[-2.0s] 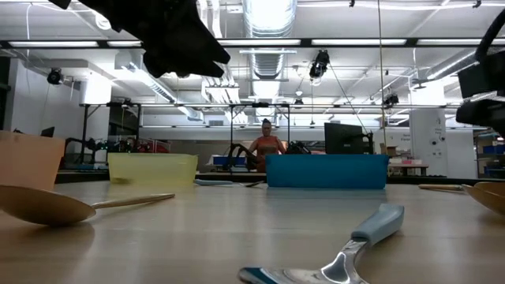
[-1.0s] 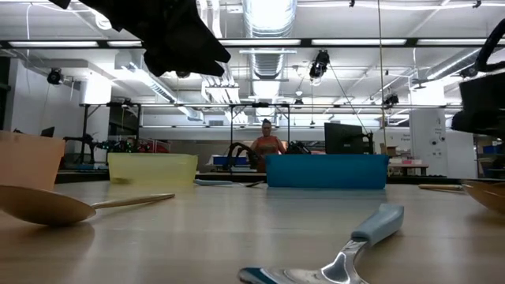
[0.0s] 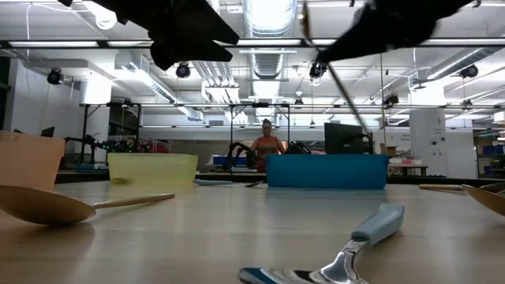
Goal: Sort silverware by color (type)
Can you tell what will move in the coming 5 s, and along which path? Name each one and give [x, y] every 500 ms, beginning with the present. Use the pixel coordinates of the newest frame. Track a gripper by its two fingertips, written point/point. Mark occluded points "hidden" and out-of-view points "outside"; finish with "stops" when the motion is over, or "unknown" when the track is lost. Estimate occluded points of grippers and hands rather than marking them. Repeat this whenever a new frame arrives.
gold spoon: [329, 68] [267, 57] [247, 59] [227, 61] [215, 72] [205, 84] [204, 89] [205, 92] [205, 84] [205, 73] [208, 62]
robot's left gripper: [230, 56]/[235, 42] [223, 49]/[228, 35] [202, 26]/[207, 17] [172, 17]/[178, 11] [175, 35]/[182, 29] [174, 45]/[182, 39] [182, 55]/[191, 51] [183, 60]/[189, 58] [184, 59]/[184, 59] [184, 56]/[184, 56] [179, 35]/[179, 35]
robot's right gripper: [317, 61]/[317, 61] [259, 46]/[259, 46] [237, 32]/[237, 32] [221, 46]/[221, 46] [200, 75]/[200, 75] [197, 75]/[197, 74] [197, 78]/[197, 77] [196, 79]/[197, 79] [196, 81]/[198, 80] [195, 84]/[204, 81] [208, 53]/[216, 51]

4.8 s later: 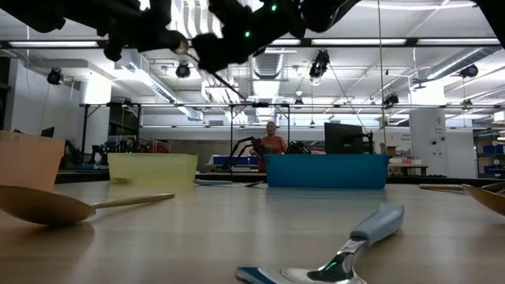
gold spoon: [205, 67] [212, 54] [209, 51] [206, 47] [206, 47] [208, 48] [211, 51] [202, 76] [187, 102] [181, 116] [178, 122]
robot's left gripper: [178, 44]/[178, 44] [183, 33]/[183, 33] [180, 43]/[180, 43] [176, 44]/[176, 44] [179, 45]/[179, 45] [178, 50]/[180, 46] [171, 48]/[178, 37] [152, 12]/[158, 3] [128, 24]/[139, 19] [138, 40]/[148, 41] [178, 69]/[183, 75]
robot's right gripper: [201, 66]/[210, 63] [215, 40]/[222, 39] [219, 49]/[225, 47] [223, 59]/[229, 57] [226, 59]/[226, 59] [228, 62]/[228, 62] [231, 62]/[231, 62] [219, 82]/[219, 82] [209, 108]/[209, 108] [204, 115]/[204, 115] [207, 121]/[207, 121]

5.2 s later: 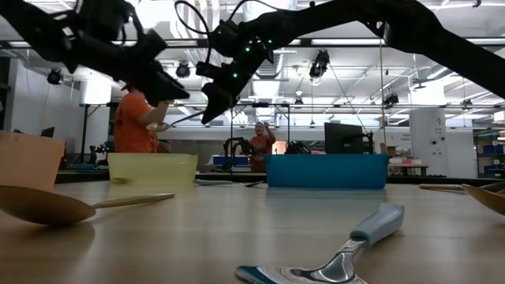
gold spoon: [176, 122] [177, 125] [176, 125] [178, 124] [180, 121] [184, 110] [176, 115] [166, 128] [163, 137] [161, 149] [160, 153]
robot's left gripper: [184, 89]/[189, 96] [199, 113]/[203, 121] [201, 119]/[204, 126] [201, 123]/[202, 123] [202, 120]/[203, 120] [201, 102]/[201, 102] [190, 112]/[190, 112] [177, 130]/[177, 130] [176, 140]/[176, 140] [171, 154]/[171, 155] [169, 162]/[169, 162]
robot's right gripper: [205, 120]/[205, 120] [208, 122]/[208, 122] [207, 122]/[207, 122] [207, 122]/[207, 122] [208, 116]/[210, 115] [234, 81]/[235, 82] [255, 46]/[255, 49] [269, 60]/[269, 63] [276, 88]/[276, 91] stops

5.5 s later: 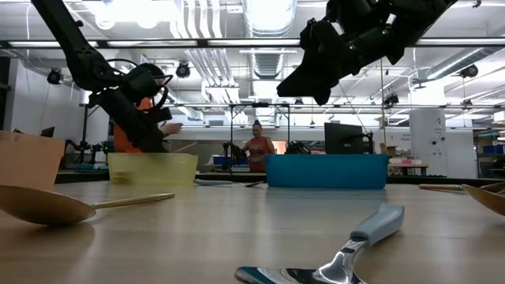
gold spoon: [158, 158] [155, 166] [151, 174] stops
robot's left gripper: [167, 164]/[167, 164] [166, 165]/[167, 165] [167, 160]/[168, 160] [171, 129]/[172, 129] [187, 95]/[188, 93] [200, 84]/[201, 83] [224, 106]/[224, 104] [221, 162]/[221, 163] [223, 172]/[224, 173] stops
robot's right gripper: [277, 91]/[277, 94] [277, 91]/[277, 94] [277, 91]/[277, 94] [277, 91]/[277, 94] [277, 92]/[278, 95] [279, 86]/[279, 91] [318, 129]/[318, 132] [330, 143]/[329, 144] [328, 140]/[326, 141] [323, 116]/[320, 116] [322, 82]/[319, 82]

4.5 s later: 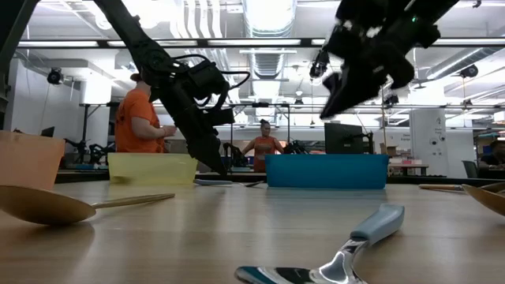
spoon with light blue handle: [226, 183] [226, 183] [226, 183] [225, 183] [225, 184] [224, 184] [224, 185] [224, 177] [220, 157] [193, 133] [150, 118]
robot's left gripper: [223, 173]/[224, 174] [223, 173]/[224, 174] [223, 173]/[223, 175] [222, 173]/[223, 176] [220, 183]/[221, 187] [220, 186]/[221, 188] [221, 188]/[221, 188] [219, 182]/[219, 182] [224, 153]/[224, 153] [200, 133]/[200, 132] [136, 110]/[137, 109]
robot's right gripper: [323, 116]/[320, 116] [322, 82]/[319, 82] [324, 64]/[321, 64] [324, 61]/[321, 61] [324, 61]/[321, 61] [324, 61]/[321, 61] [324, 61]/[321, 61] [324, 62]/[321, 62] [324, 62]/[321, 62] [323, 59]/[320, 59] [315, 36]/[313, 37]

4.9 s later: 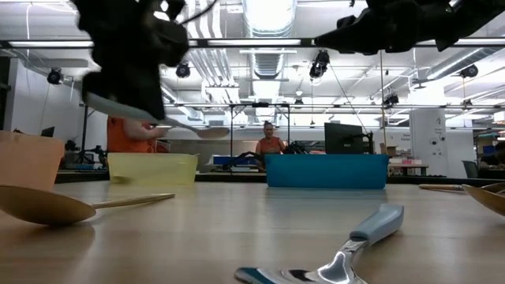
robot's left gripper: [157, 120]/[157, 119] [3, 82]/[4, 81] outside outside outside outside outside outside outside outside outside
robot's right gripper: [317, 41]/[314, 41] [313, 25]/[311, 26] [313, 26]/[311, 27] [312, 29]/[310, 30] [312, 29]/[310, 29] [312, 29]/[310, 30] stops

